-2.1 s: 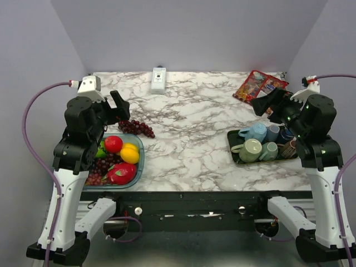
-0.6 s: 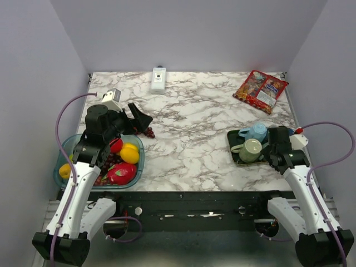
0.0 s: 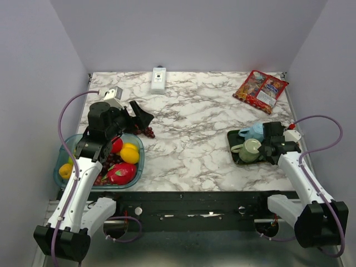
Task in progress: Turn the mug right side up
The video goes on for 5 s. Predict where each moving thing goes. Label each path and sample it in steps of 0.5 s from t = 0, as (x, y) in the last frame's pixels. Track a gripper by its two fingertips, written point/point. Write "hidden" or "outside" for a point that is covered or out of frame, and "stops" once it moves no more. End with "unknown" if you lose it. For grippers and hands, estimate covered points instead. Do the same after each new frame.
small teal mug: (269, 151) (269, 151) (268, 151) (269, 148) (271, 132) (257, 109) (243, 89) (238, 87) (238, 86) (238, 85) (222, 87)
robot's left gripper: (137, 118)/(153, 116) (138, 121)/(154, 118) (138, 121)/(154, 119) (138, 122)/(153, 119) (141, 122)/(155, 119) (165, 123)/(175, 121) (209, 116)/(213, 114) (233, 104)/(234, 102) (234, 102)/(236, 100) (234, 101)/(235, 100) (221, 100)/(222, 100)
robot's right gripper: (265, 151)/(272, 158) (265, 152)/(271, 157) (265, 153)/(266, 155) (267, 152)/(267, 152) (275, 139)/(275, 139) (254, 118)/(254, 118) (244, 99)/(244, 99) (239, 100)/(239, 100) (238, 100)/(238, 100) (237, 100)/(237, 100) (237, 104)/(241, 110)

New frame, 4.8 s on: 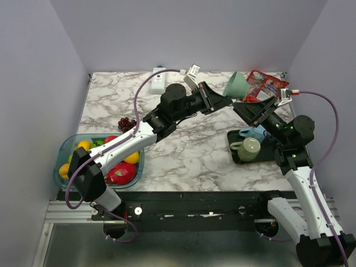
small teal mug: (236, 86) (199, 87) hidden hidden (159, 106) stops
robot's left gripper: (231, 101)/(232, 100) (194, 100)/(196, 100) (162, 106)/(163, 106) (158, 113)/(159, 113) (153, 119)/(161, 118) (149, 111)/(166, 110) (150, 117)/(167, 118) (157, 121)/(173, 123) (160, 123)/(175, 125) (162, 128)/(177, 129) (164, 127)/(179, 128)
robot's right gripper: (235, 103)/(235, 107) (239, 111)/(249, 119) (240, 118)/(253, 127) (238, 119)/(251, 128) (238, 123)/(252, 132) (250, 134)/(266, 145) (257, 145)/(271, 160) (277, 143)/(285, 159) (281, 141)/(286, 155) (281, 143)/(283, 157) (282, 146)/(284, 155)

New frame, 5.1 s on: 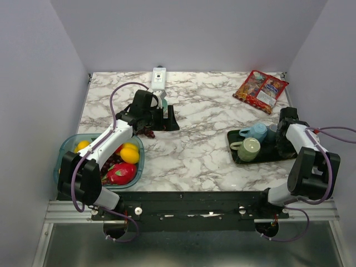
brown patterned mug: (289, 149) (289, 149) (288, 148) (285, 143) (275, 131) (258, 116) (218, 97) (205, 87) (200, 87) (200, 90) (192, 88)
robot's left gripper: (165, 127)/(179, 128) (165, 127)/(179, 128) (164, 128)/(179, 129) (165, 128)/(179, 128) (167, 127)/(181, 127) (173, 123)/(185, 123) (192, 116)/(199, 117) (194, 107)/(198, 107) (196, 102)/(197, 101) (197, 101)/(197, 101) (189, 100)/(189, 100)
robot's right gripper: (283, 146)/(284, 155) (282, 150)/(282, 152) (281, 149)/(281, 149) (280, 145)/(280, 145) (273, 131)/(273, 131) (256, 123)/(256, 123) (212, 106)/(212, 106) (202, 96)/(202, 96) (198, 97)/(198, 97) (197, 100)/(197, 100) (201, 110)/(207, 114)

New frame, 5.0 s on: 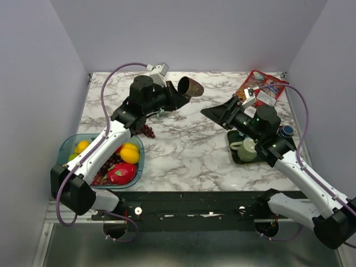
brown patterned mug: (191, 87) (180, 100) (175, 104) (175, 107) (175, 107) (175, 107) hidden hidden (175, 107) stops
robot's left gripper: (188, 100)/(188, 100) (177, 110)/(177, 110) (174, 111)/(174, 111) (173, 114)/(174, 114) (166, 116)/(178, 118) (170, 102)/(186, 105) (182, 111)/(197, 116) (167, 110)/(184, 117) (163, 112)/(179, 119) stops
robot's right gripper: (202, 110)/(209, 115) (217, 119)/(231, 126) (222, 123)/(237, 131) (224, 129)/(240, 137) (227, 133)/(243, 143) (234, 141)/(249, 154) (238, 137)/(245, 156) (236, 140)/(240, 155) (235, 140)/(239, 153) (241, 149)/(244, 160) (244, 153)/(246, 160)

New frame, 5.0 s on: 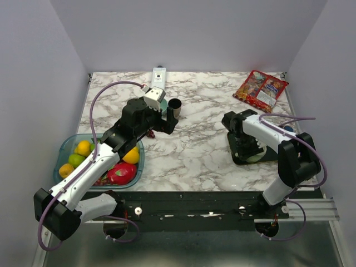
large light green mug: (254, 151) (256, 151) (259, 146) (252, 120) (231, 87) (220, 78) (218, 80) (218, 80) (216, 86) (210, 100) (201, 106)
robot's left gripper: (161, 113)/(178, 120) (161, 113)/(178, 120) (162, 114)/(178, 121) (169, 108)/(185, 116) (190, 108)/(199, 114) (205, 100)/(211, 104) (209, 98)/(212, 100) (212, 99)/(212, 99) (211, 100)/(212, 101) (203, 110)/(205, 110) (194, 113)/(196, 113)
robot's right gripper: (244, 153)/(246, 160) (246, 157)/(246, 158) (248, 151)/(249, 152) (247, 130)/(247, 132) (225, 101)/(226, 102) (213, 95)/(214, 96) (212, 96)/(212, 97) (211, 96)/(211, 97) (211, 98)/(213, 99) (223, 105)/(232, 110) (232, 115)/(243, 121)

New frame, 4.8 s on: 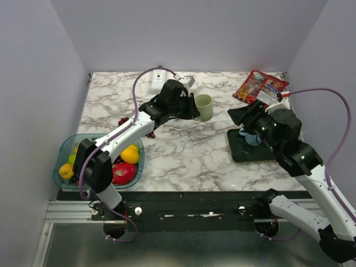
large light green mug: (203, 108) (198, 103) stops
light blue mug: (255, 133) (255, 133) (255, 133) (255, 133) (255, 133) (255, 133) (255, 134) (256, 136) (258, 139) (260, 144) (260, 143)
robot's left gripper: (198, 113)/(200, 114) (195, 109)/(197, 109) (195, 111)/(197, 111) (186, 114)/(196, 116) (184, 102)/(201, 103) (167, 96)/(185, 101) (165, 103)/(182, 110) stops
robot's right gripper: (229, 110)/(239, 116) (238, 118)/(249, 124) (243, 125)/(255, 133) (240, 127)/(257, 138) (236, 127)/(251, 140) (239, 119)/(247, 135) (242, 125)/(245, 139) (247, 128)/(248, 141) (248, 142)/(249, 147) (250, 145)/(254, 156) (251, 142)/(255, 150)

